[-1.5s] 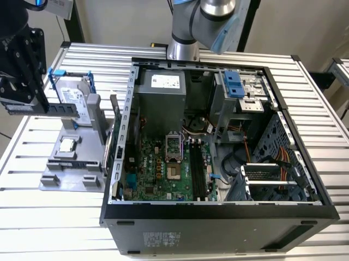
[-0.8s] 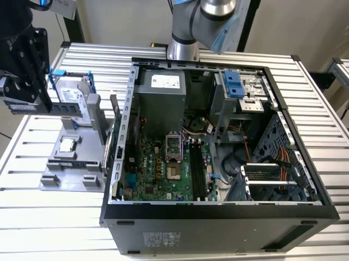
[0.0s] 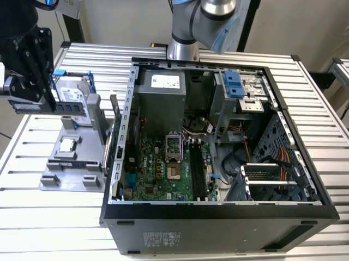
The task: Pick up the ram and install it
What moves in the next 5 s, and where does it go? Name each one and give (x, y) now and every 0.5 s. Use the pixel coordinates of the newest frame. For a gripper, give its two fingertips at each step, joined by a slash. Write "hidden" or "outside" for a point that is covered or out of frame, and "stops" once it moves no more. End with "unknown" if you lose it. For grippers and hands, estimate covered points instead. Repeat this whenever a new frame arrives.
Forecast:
RAM stick: (48, 108) (51, 108) (53, 107) (56, 107) (59, 107) (61, 107) (63, 107) (66, 107) (68, 107) (71, 106) (73, 106)
black robot gripper: (49, 105)/(51, 103) (51, 105)/(53, 103) (54, 105)/(56, 103) (56, 104)/(58, 103) (59, 104)/(61, 103) (61, 104)/(63, 103) (63, 104)/(66, 102) (66, 104)/(68, 102) (68, 104)/(70, 102) (71, 104)/(73, 102) (73, 103)/(75, 102)

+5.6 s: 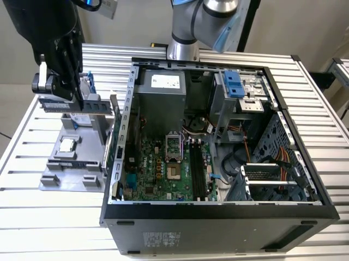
RAM stick: (76, 106) (79, 106) (81, 106) (83, 106) (85, 106) (87, 105) (90, 105) (92, 105) (94, 105) (96, 105) (98, 105)
black robot gripper: (76, 103)/(78, 102) (79, 103)/(80, 102) (81, 103)/(82, 101) (83, 103)/(85, 101) (85, 103)/(87, 101) (87, 103)/(89, 101) (90, 103)/(91, 101) (92, 102)/(93, 101) (94, 102)/(95, 101) (96, 102)/(97, 101) (98, 102)/(100, 100)

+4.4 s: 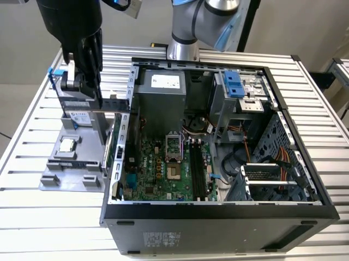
RAM stick: (95, 105) (97, 105) (100, 105) (102, 104) (103, 104) (105, 104) (107, 104) (110, 104) (112, 104) (115, 104) (118, 104)
black robot gripper: (95, 102)/(97, 101) (97, 102)/(99, 100) (100, 102)/(101, 100) (102, 102)/(103, 100) (103, 102)/(105, 100) (106, 102)/(107, 100) (108, 102)/(109, 100) (110, 102)/(112, 100) (112, 101)/(114, 100) (115, 101)/(117, 99) (118, 101)/(119, 99)

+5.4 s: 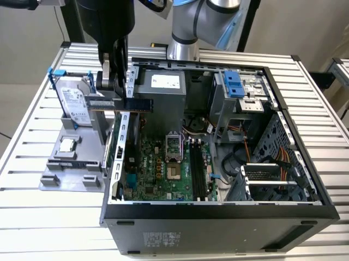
RAM stick: (119, 104) (122, 104) (124, 104) (126, 104) (128, 104) (131, 104) (134, 104) (137, 104) (140, 104) (142, 104) (144, 104)
black robot gripper: (119, 101)/(121, 99) (122, 101)/(123, 99) (124, 101)/(125, 99) (126, 101)/(127, 99) (128, 101)/(130, 99) (131, 101)/(132, 99) (134, 101)/(135, 99) (137, 101)/(138, 99) (140, 101)/(141, 99) (142, 101)/(143, 99) (144, 101)/(145, 99)

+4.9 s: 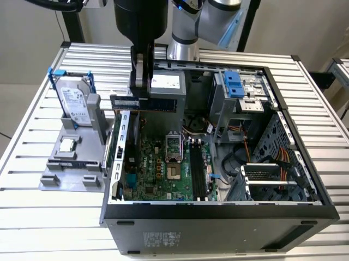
RAM stick: (144, 104) (146, 104) (147, 104) (149, 104) (152, 104) (155, 103) (157, 103) (159, 103) (160, 103) (162, 103) (164, 103)
black robot gripper: (144, 101)/(145, 99) (146, 101)/(146, 99) (148, 101)/(148, 99) (150, 101)/(151, 99) (153, 101)/(153, 99) (155, 101)/(156, 99) (157, 101)/(158, 99) (159, 101)/(160, 99) (161, 101)/(161, 99) (163, 101)/(163, 99) (165, 101)/(165, 99)

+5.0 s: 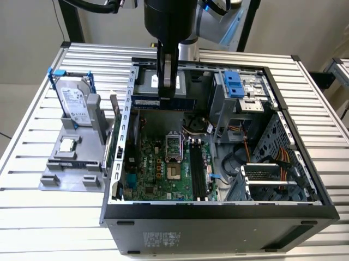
RAM stick: (164, 103) (166, 103) (168, 103) (170, 103) (172, 103) (174, 103) (177, 103) (179, 103) (181, 103) (183, 103) (185, 103)
black robot gripper: (165, 101)/(165, 99) (167, 101)/(167, 99) (169, 101)/(169, 99) (171, 101)/(171, 99) (174, 100)/(173, 99) (176, 100)/(175, 99) (178, 100)/(178, 99) (181, 100)/(180, 98) (183, 100)/(182, 98) (185, 100)/(185, 98) (187, 100)/(187, 98)

